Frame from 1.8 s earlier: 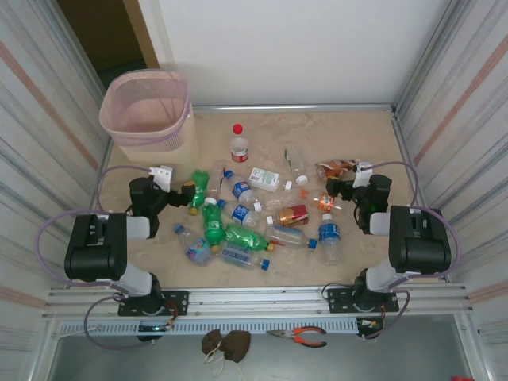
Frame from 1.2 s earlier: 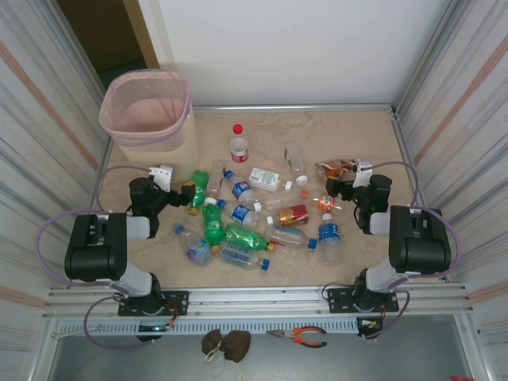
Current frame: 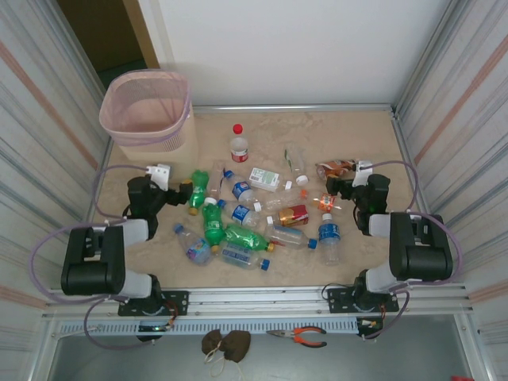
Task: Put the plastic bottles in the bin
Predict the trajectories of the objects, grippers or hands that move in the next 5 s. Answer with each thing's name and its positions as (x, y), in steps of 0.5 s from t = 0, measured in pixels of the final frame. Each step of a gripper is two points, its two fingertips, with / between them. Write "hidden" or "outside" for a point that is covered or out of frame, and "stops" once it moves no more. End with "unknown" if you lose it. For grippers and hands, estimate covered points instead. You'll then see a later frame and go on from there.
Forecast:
green plastic bottle with yellow cap: (198, 190) (198, 190) (198, 190) (198, 190) (198, 190) (198, 190) (198, 190) (197, 187) (185, 155) (169, 112) (162, 94)
robot's left gripper: (165, 175)/(190, 181) (167, 174)/(193, 180) (175, 189)/(194, 192) (186, 207)/(201, 210) (188, 208)/(200, 211) (189, 210)/(200, 212) (190, 212)/(200, 214) (190, 213)/(197, 215) (180, 195)/(188, 196) (165, 143)/(173, 144) (155, 117)/(163, 117)
robot's right gripper: (331, 175)/(356, 173) (337, 171)/(364, 171) (335, 175)/(361, 179) (335, 175)/(361, 179) (335, 175)/(362, 179) (336, 175)/(363, 179) (337, 174)/(364, 178) (337, 173)/(364, 177) (338, 173)/(366, 177) stops

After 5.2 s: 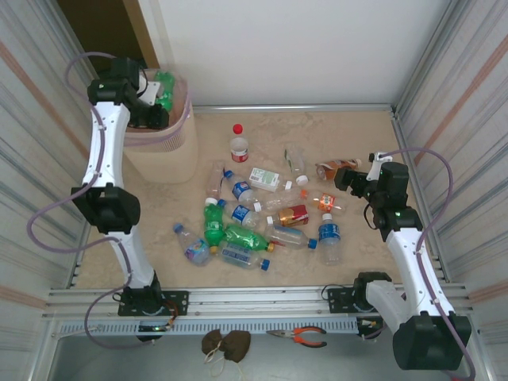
green plastic bottle with yellow cap: (163, 94) (166, 101) (164, 99) (149, 86) (152, 103) (160, 123) (160, 124) hidden hidden hidden hidden
bin with pink liner: (151, 125) (151, 125) (151, 125) (151, 125) (150, 125) (148, 133) stops
robot's left gripper: (158, 124)/(165, 124) (161, 132)/(168, 132) (160, 131)/(167, 131) (147, 114)/(154, 114) (154, 134)/(161, 133) (161, 156)/(167, 156) (166, 159)/(172, 158) (174, 160)/(187, 158) (166, 140)/(183, 138) (148, 124)/(167, 123) (143, 128)/(164, 129)
robot's right gripper: (342, 171)/(369, 175) (343, 171)/(371, 176) (345, 170)/(372, 176) (345, 170)/(372, 176) (344, 170)/(372, 176) (343, 172)/(370, 177) (342, 171)/(369, 177) (342, 171)/(369, 177) (333, 170)/(359, 173) (285, 154)/(305, 145) (242, 135)/(256, 123)

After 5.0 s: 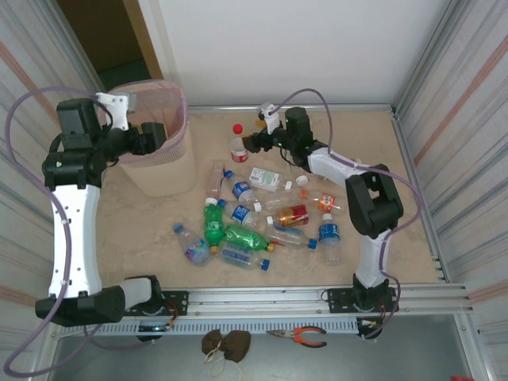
clear bottle with red cap: (239, 145) (239, 145) (239, 144) (252, 126) (261, 145) (270, 164) (272, 169) (272, 170) (236, 127) (154, 83) (144, 108)
robot's left gripper: (143, 127)/(164, 129) (148, 129)/(167, 131) (151, 129)/(170, 132) (182, 129)/(199, 140) (236, 144)/(247, 164) (267, 161)/(270, 187) (274, 170)/(274, 190) (273, 171)/(273, 189) (234, 132)/(242, 147) (152, 94)/(168, 98) (140, 121)/(154, 120)
robot's right gripper: (242, 135)/(256, 123) (232, 131)/(241, 122) (233, 129)/(238, 124) (248, 109)/(254, 104) (271, 125)/(275, 119) (275, 149)/(277, 140) (277, 150)/(279, 140) (279, 154)/(286, 131) (296, 150)/(311, 124) (299, 147)/(315, 122) (300, 145)/(316, 122)

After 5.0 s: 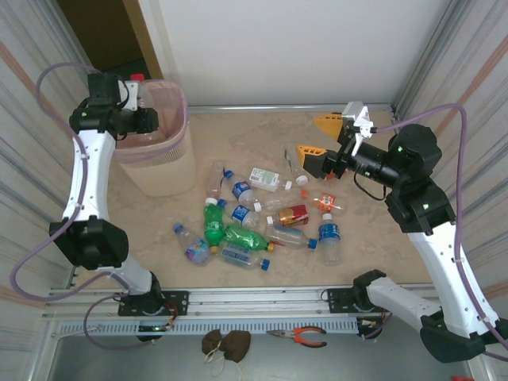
clear bottle with red cap: (144, 108) (148, 130) hidden (157, 146) hidden hidden hidden hidden hidden hidden hidden
clear bottle with lime label: (296, 164) (296, 164) (296, 164) (296, 164) (296, 164) (296, 164) (296, 164) (296, 164) (297, 163) (298, 147) (298, 134)
robot's left gripper: (140, 121)/(154, 120) (148, 144)/(161, 142) (155, 159)/(169, 157) (153, 157)/(173, 154) (144, 135)/(166, 131) (134, 120)/(159, 117) (138, 119)/(162, 118) (156, 126)/(177, 125) (161, 127)/(182, 127) (170, 124)/(190, 127) (193, 114)/(209, 126)
robot's right gripper: (300, 145)/(316, 122) (299, 147)/(316, 124) (300, 147)/(317, 125) (300, 145)/(318, 124) (295, 138)/(314, 122) (288, 132)/(309, 126) (289, 137)/(306, 137) (283, 147)/(298, 147) (286, 151)/(296, 150) (288, 141)/(297, 140) (293, 112)/(302, 112)

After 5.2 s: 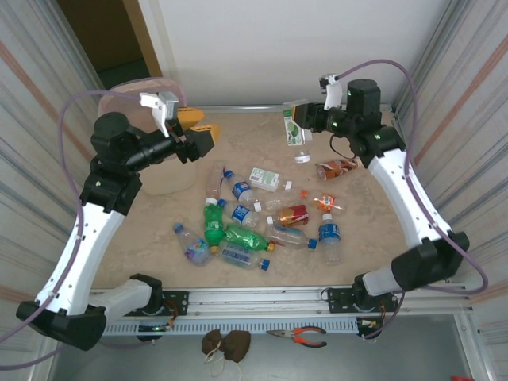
clear bottle with lime label: (298, 129) (295, 126) (284, 137) (283, 138) (282, 138) (264, 124) (201, 93) (142, 91) (123, 105) (127, 123) hidden
robot's left gripper: (204, 114)/(218, 129) (241, 117)/(248, 139) (275, 126)/(275, 153) (280, 136)/(278, 155) (280, 139)/(278, 153) (265, 127)/(267, 140) (195, 98)/(204, 103) (134, 92)/(146, 94) (117, 110)/(128, 110) (126, 137)/(136, 136) (136, 152)/(145, 151)
robot's right gripper: (294, 110)/(303, 108) (300, 109)/(305, 101) (291, 124)/(292, 112) (292, 126)/(292, 113) (293, 128)/(293, 113) (308, 140)/(318, 108) (311, 131)/(328, 107) (314, 127)/(332, 111) (316, 131)/(334, 119) stops

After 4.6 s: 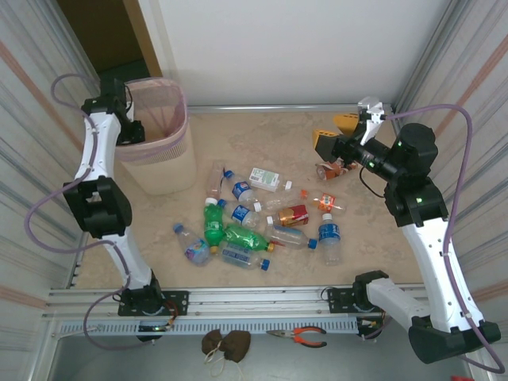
brown-labelled bottle: (337, 168) (337, 168) (337, 168) (337, 168) (337, 168) (337, 168) (337, 168) (337, 168) (337, 168) (338, 167) (339, 154)
robot's left gripper: (129, 142)/(139, 141) (138, 153)/(147, 152) (141, 153)/(154, 151) (132, 139)/(150, 135) (124, 125)/(144, 121) (136, 118)/(157, 115) (156, 133)/(176, 130) (158, 134)/(178, 132) (158, 134)/(177, 132) (158, 134)/(177, 131) (165, 133)/(183, 131)
robot's right gripper: (316, 130)/(334, 119) (317, 129)/(336, 118) (317, 129)/(335, 118) (319, 130)/(338, 121) (334, 124)/(354, 130) (335, 143)/(351, 159) (327, 158)/(338, 179) (325, 163)/(332, 184) (325, 161)/(330, 179) (326, 163)/(330, 178) (333, 145)/(339, 159)

